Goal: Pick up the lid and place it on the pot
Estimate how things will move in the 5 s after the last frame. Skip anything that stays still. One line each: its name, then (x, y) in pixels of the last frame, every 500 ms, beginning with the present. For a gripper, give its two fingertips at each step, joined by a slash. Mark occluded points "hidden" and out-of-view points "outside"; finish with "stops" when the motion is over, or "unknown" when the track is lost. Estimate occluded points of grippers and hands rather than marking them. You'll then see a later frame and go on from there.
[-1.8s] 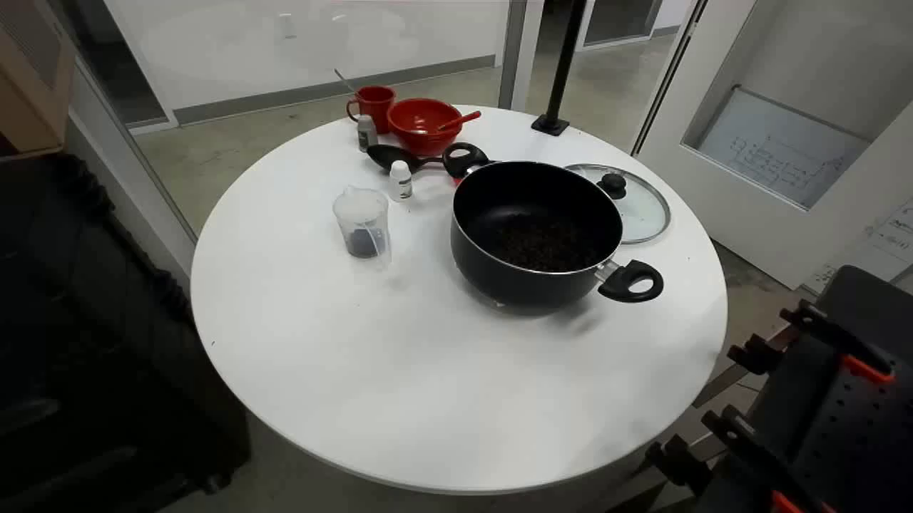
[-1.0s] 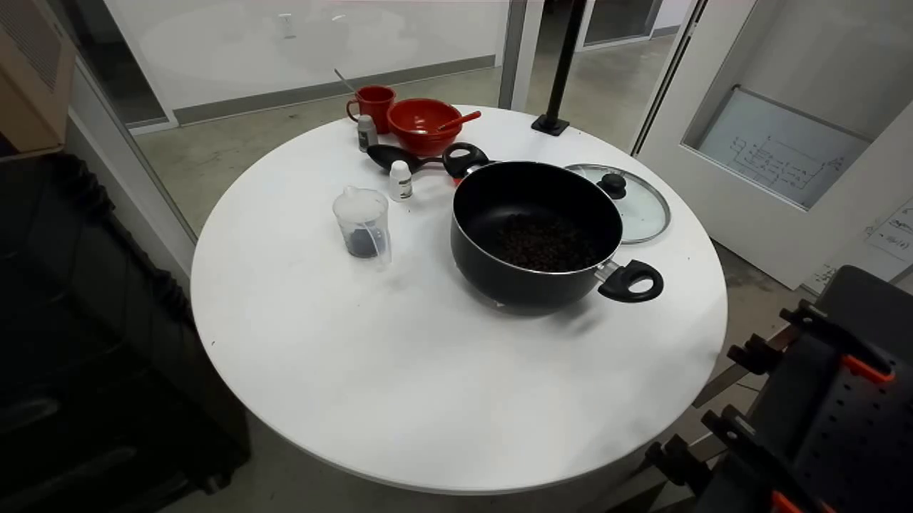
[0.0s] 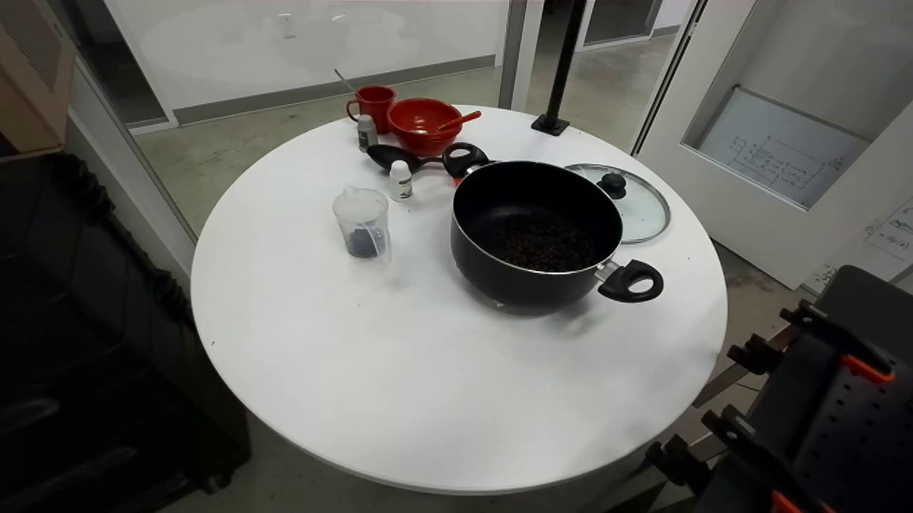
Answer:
gripper: outside outside outside outside outside (683, 16)/(643, 41) (671, 59)/(644, 83) (643, 65)/(619, 85) (618, 101)/(595, 116) (622, 133)/(606, 154) (634, 157)/(622, 179)

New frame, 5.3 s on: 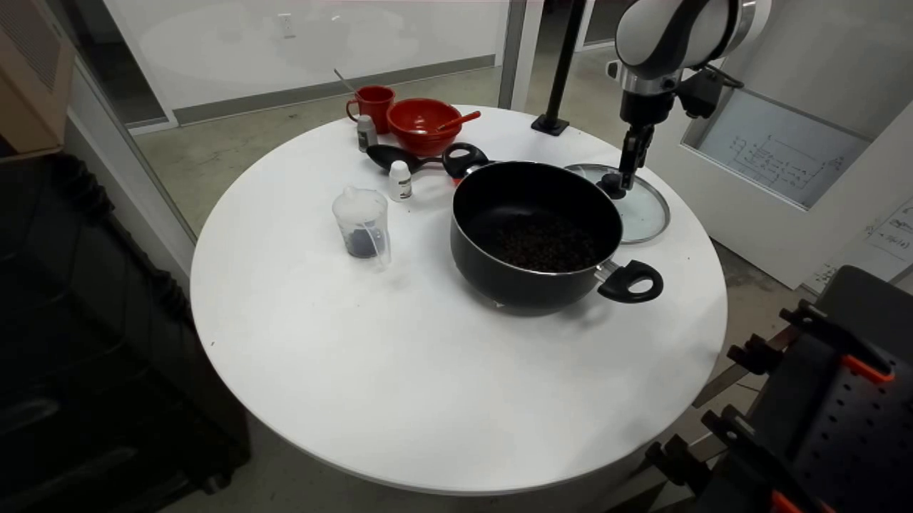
glass pot lid with black knob: (612, 202) (612, 202) (610, 202) (606, 200) (606, 200) (606, 201) (597, 185) (580, 158) (555, 115) (544, 85) (527, 77)
gripper: (637, 166)/(627, 188) (632, 175)/(624, 199) (626, 183)/(621, 199) (625, 186)/(622, 195) (619, 176)/(613, 199) (613, 178)/(608, 195) (614, 177)/(609, 190) (587, 125)/(579, 138) (569, 90)/(558, 103) (558, 45)/(547, 57) (536, 28)/(531, 42)

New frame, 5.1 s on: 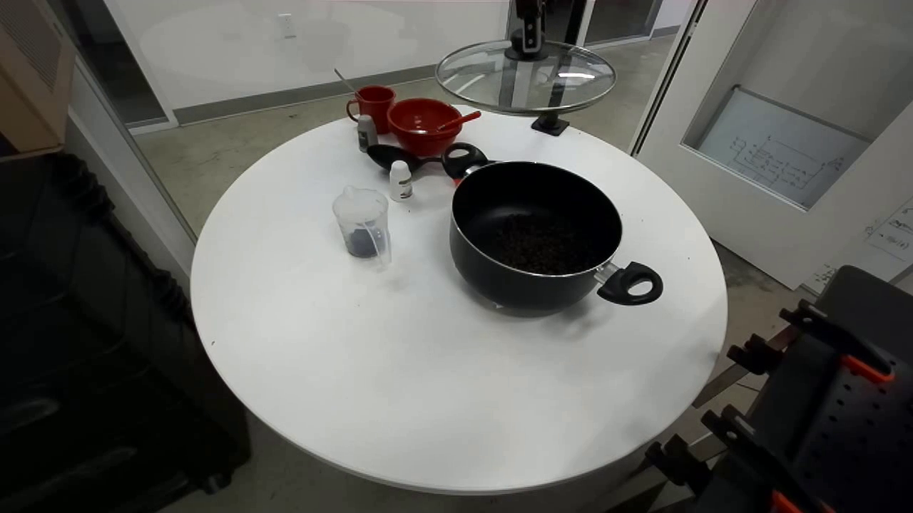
glass pot lid with black knob: (525, 76) (576, 148) (615, 192) (625, 196) (630, 193) (641, 191) (643, 196) (607, 194) (556, 188) (539, 192) (539, 199)
gripper: (538, 34)/(534, 48) (583, 106)/(584, 122) (623, 149)/(629, 169) (622, 143)/(629, 168) (639, 141)/(645, 167) (649, 136)/(654, 164) (658, 138)/(663, 166) (623, 150)/(624, 175) (559, 142)/(553, 164) (555, 156)/(545, 175) (555, 164)/(545, 181)

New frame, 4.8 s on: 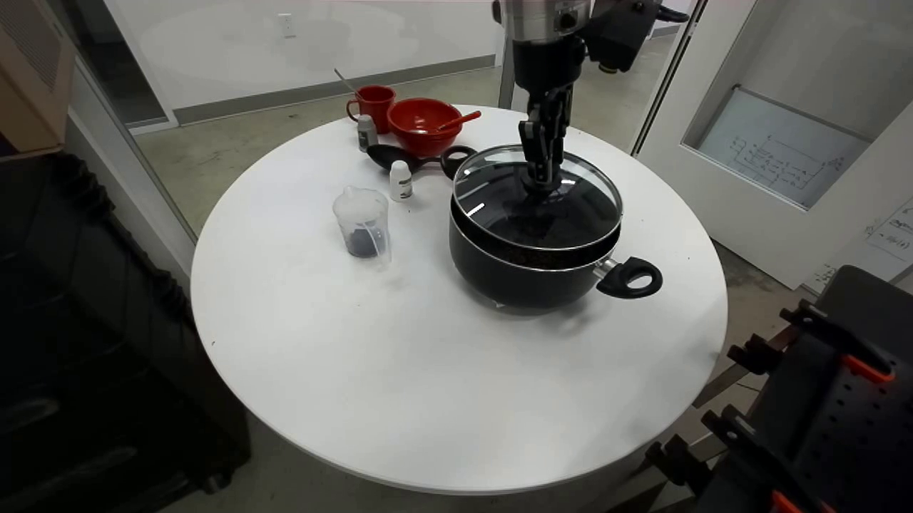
glass pot lid with black knob: (538, 197) (540, 204) (541, 209) (542, 214) stops
gripper: (555, 162)/(544, 180) (558, 168)/(548, 186) (561, 173)/(551, 192) (558, 174)/(548, 193) (564, 185)/(552, 209) (573, 190)/(558, 226) (572, 196)/(564, 212) (566, 199)/(566, 199) (569, 197)/(565, 203) (573, 183)/(562, 205) (566, 146)/(546, 181)

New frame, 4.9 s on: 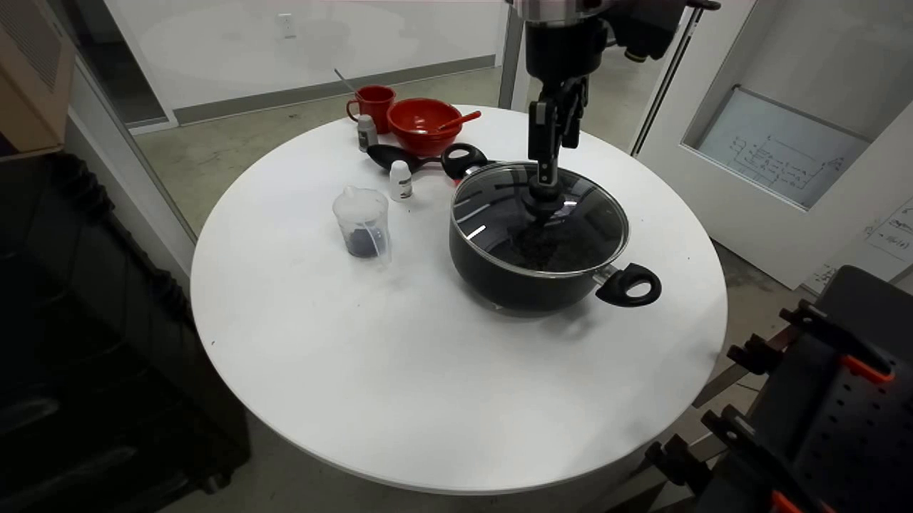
gripper: (569, 147)/(548, 183) (554, 152)/(533, 188) (553, 169)/(537, 196) (548, 173)/(537, 192) (543, 167)/(533, 187) (543, 167)/(533, 188) (569, 193)/(561, 219) (576, 202)/(572, 216) (572, 173)/(563, 208) (559, 156)/(546, 196) (551, 162)/(537, 200)

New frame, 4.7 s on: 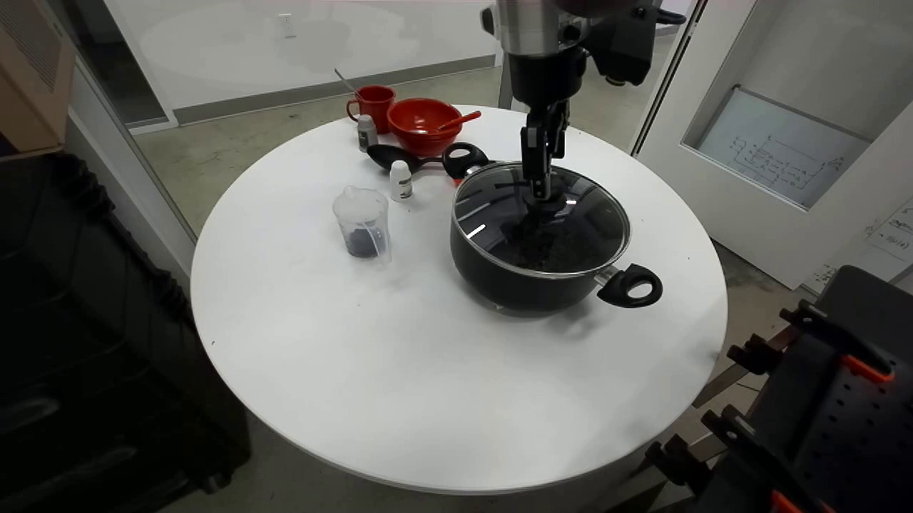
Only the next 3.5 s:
gripper: (555, 157)/(542, 196) (546, 172)/(536, 202) (541, 179)/(533, 199) (539, 175)/(530, 195) (540, 172)/(529, 197) (549, 150)/(530, 185) (555, 83)/(528, 113) unknown

